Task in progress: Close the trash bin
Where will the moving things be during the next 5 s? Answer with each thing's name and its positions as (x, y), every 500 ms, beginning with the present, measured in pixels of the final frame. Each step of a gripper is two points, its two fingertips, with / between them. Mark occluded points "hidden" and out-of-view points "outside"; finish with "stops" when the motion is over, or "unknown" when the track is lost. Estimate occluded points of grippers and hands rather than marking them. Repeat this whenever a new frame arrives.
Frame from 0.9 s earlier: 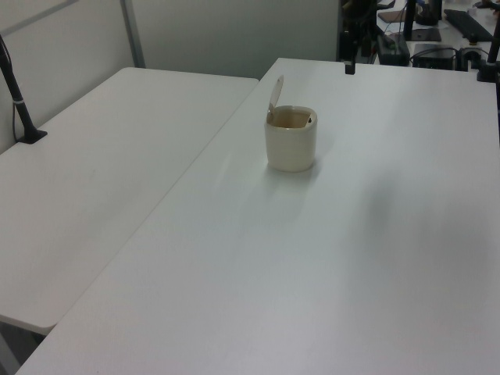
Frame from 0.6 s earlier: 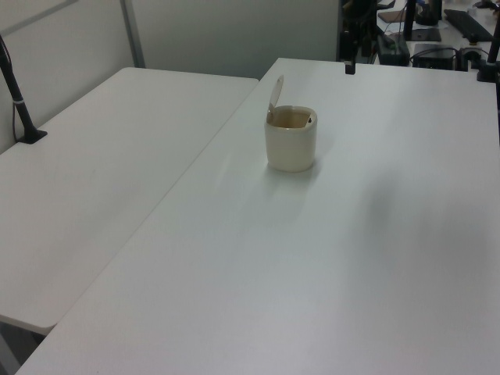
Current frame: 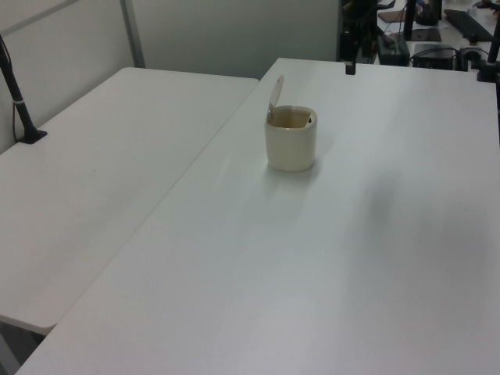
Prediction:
cream trash bin lid: (276, 95) (276, 95) (276, 95) (276, 95) (276, 95) (276, 95) (276, 95) (276, 95) (282, 102) (289, 113) (290, 117)
gripper: (366, 58)/(351, 74) (366, 59)/(351, 75) (366, 61)/(351, 78) (364, 67)/(354, 80) (348, 70)/(347, 72) (309, 62)/(308, 63) (278, 56)/(276, 58) (270, 71)/(268, 73) (285, 94)/(284, 95) (297, 105)/(297, 106) (298, 118)/(297, 118)

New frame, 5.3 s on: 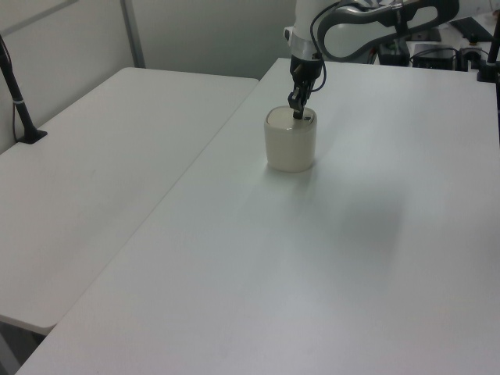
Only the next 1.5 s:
gripper: (298, 117)/(297, 118) (324, 92)/(321, 96) (355, 62)/(344, 78) (374, 57)/(363, 73)

